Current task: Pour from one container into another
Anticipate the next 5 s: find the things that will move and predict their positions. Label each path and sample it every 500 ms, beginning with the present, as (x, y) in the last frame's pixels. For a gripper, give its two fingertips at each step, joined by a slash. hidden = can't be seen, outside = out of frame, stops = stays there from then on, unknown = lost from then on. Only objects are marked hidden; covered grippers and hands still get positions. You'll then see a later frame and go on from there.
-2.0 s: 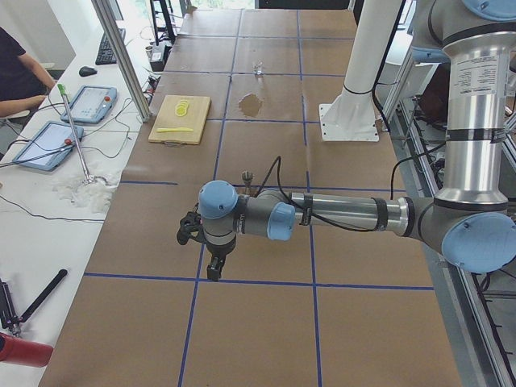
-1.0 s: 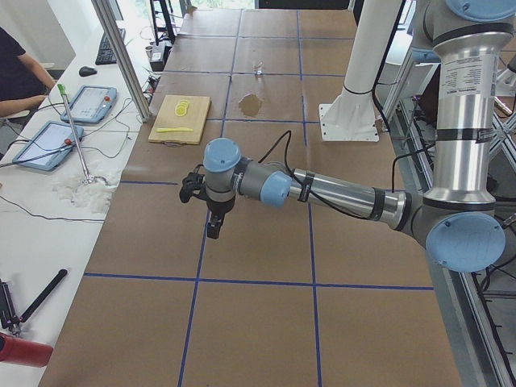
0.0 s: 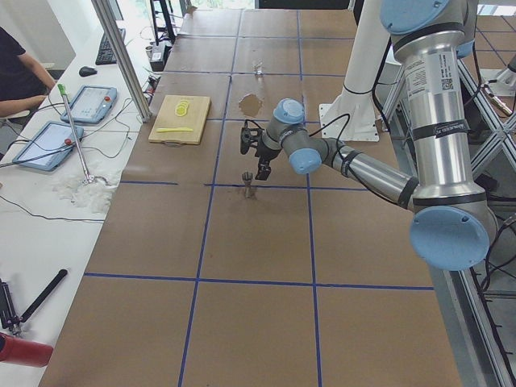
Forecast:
robot's left gripper: (258, 179)/(257, 158) (266, 183)/(264, 164) (265, 184)/(262, 165) (259, 194)/(256, 175) (254, 191)/(252, 176) (248, 186)/(247, 173) (246, 185)/(246, 174) (246, 186)/(246, 175) (245, 187)/(245, 177) stops
robot's right gripper: (265, 5)/outside (264, 5)/(265, 0) (262, 4)/(263, 1) (260, 4)/outside (261, 12)/(263, 6) (264, 18)/(266, 12) (266, 21)/(268, 15) stops

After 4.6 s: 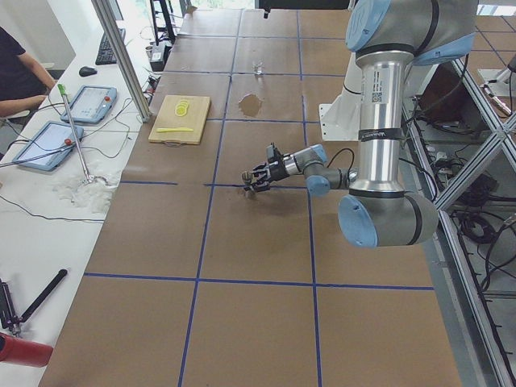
steel jigger: (248, 184) (248, 184) (247, 183) (245, 176) (241, 160) (237, 145) (237, 139) (236, 134) stops
robot's left gripper: (245, 189)/(245, 180) (243, 190)/(243, 181) (242, 190)/(242, 182) (241, 186)/(241, 182) (236, 169)/(237, 165) (231, 151)/(232, 147) (232, 140)/(233, 136) (230, 135)/(231, 131) stops
robot's right gripper: (267, 22)/(269, 16) (267, 22)/(269, 16) (267, 21)/(269, 16) (267, 21)/(269, 16) (266, 20)/(269, 15) (268, 26)/(269, 19) (270, 35)/(270, 27) (271, 45)/(271, 36) (269, 52)/(269, 43) (267, 58)/(267, 49) (265, 62)/(265, 52)

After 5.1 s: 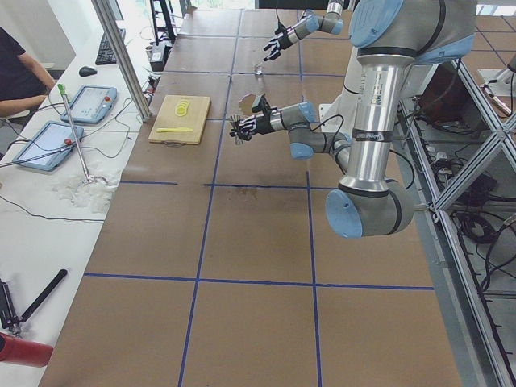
robot's right gripper: (265, 62)/(265, 53) (264, 69)/(264, 59) (263, 73)/(263, 64) (261, 73)/(261, 63) (258, 73)/(258, 63) (255, 75)/(256, 65) (255, 75)/(255, 65) (255, 75)/(256, 65) (255, 76)/(256, 66) (254, 75)/(255, 67) (252, 73)/(252, 68)

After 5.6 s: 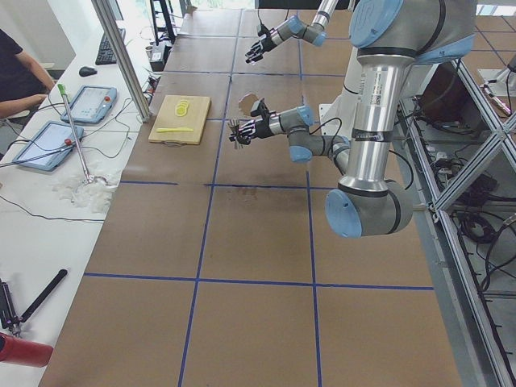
steel jigger: (236, 134) (240, 116) (248, 105) (256, 95) (260, 90) (260, 90) stops
robot's left gripper: (230, 139)/(232, 137) (233, 123)/(235, 120) (245, 104)/(248, 101) (255, 94)/(258, 92) (257, 95)/(260, 93) (257, 95)/(259, 92) (256, 92)/(259, 90) stops

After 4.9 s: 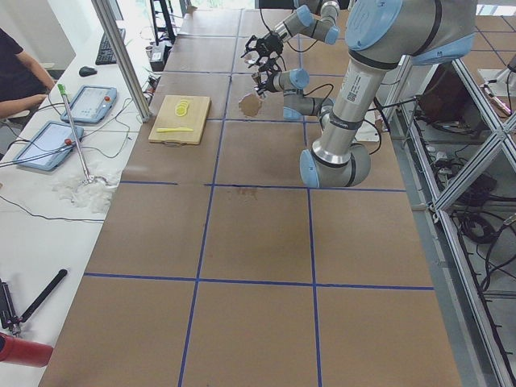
steel jigger: (259, 86) (259, 86) (259, 86) (259, 87) (259, 87) (259, 87) (259, 87) (259, 87) (255, 87) (251, 87) (247, 86)
small clear glass cup: (252, 59) (252, 59) (251, 58) (250, 57) (250, 56) (249, 56) (249, 55) (247, 54) (245, 49) (243, 44) (242, 39)
robot's left gripper: (256, 89)/(259, 87) (256, 89)/(259, 87) (256, 90)/(259, 88) (256, 91)/(259, 89) (256, 91)/(259, 89) (256, 92)/(259, 90) (256, 91)/(259, 89) (256, 91)/(259, 89) (255, 90)/(258, 88) (251, 88)/(254, 86) (245, 91)/(248, 88)
robot's right gripper: (248, 69)/(241, 61) (248, 69)/(241, 60) (248, 68)/(241, 60) (247, 68)/(240, 59) (245, 66)/(239, 58) (245, 66)/(239, 58) (245, 66)/(239, 57) (245, 66)/(239, 56) (240, 60)/(234, 50) (236, 49)/(233, 40) (238, 46)/(236, 38)

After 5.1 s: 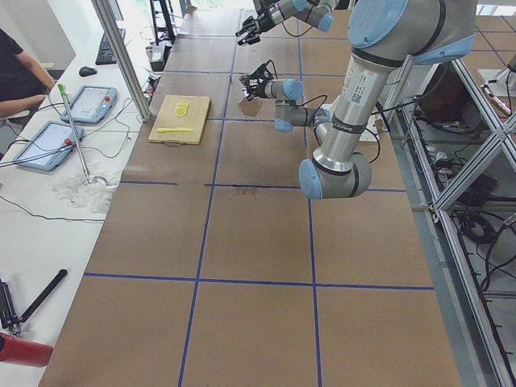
steel jigger: (246, 86) (233, 107) (228, 130) (224, 152) (220, 175) (227, 179) (234, 183) (241, 185) stops
small clear glass cup: (242, 39) (247, 44) (249, 44) (250, 43) (251, 43) (252, 45) (253, 47) (255, 49) (255, 50) (255, 52) (256, 55)
robot's left gripper: (244, 92)/(247, 89) (230, 111)/(232, 108) (218, 140)/(219, 136) (214, 162)/(215, 158) (215, 181)/(215, 177) (224, 186)/(225, 182) (232, 188)/(232, 184) (235, 189)/(235, 182) (236, 191)/(237, 180) (240, 194)/(242, 177) (247, 192)/(250, 174)
robot's right gripper: (239, 46)/(237, 39) (243, 48)/(244, 43) (245, 47)/(246, 42) (245, 47)/(247, 42) (246, 46)/(248, 42) (249, 50)/(250, 46) (250, 52)/(251, 47) (250, 52)/(251, 48) (250, 53)/(252, 49) (251, 55)/(252, 51) (252, 59)/(253, 54)

